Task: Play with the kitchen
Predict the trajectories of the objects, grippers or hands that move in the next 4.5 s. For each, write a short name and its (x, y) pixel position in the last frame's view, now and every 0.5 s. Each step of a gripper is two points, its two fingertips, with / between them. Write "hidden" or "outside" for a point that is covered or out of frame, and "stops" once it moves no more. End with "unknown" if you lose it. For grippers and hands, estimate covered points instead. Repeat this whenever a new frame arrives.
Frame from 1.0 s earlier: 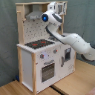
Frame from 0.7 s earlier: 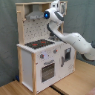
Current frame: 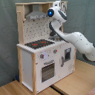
white toy microwave door: (63, 9) (64, 9) (66, 9) (67, 9) (68, 9) (69, 9) (70, 9) (71, 9) (71, 9) (72, 9)
gripper: (61, 10)/(61, 10) (62, 10)/(62, 10) (64, 10)/(64, 10) (65, 10)/(65, 10) (66, 10)/(66, 10) (67, 10)/(67, 10) (67, 10)/(67, 10) (69, 11)/(69, 11) (71, 11)/(71, 11) (70, 12)/(70, 12)

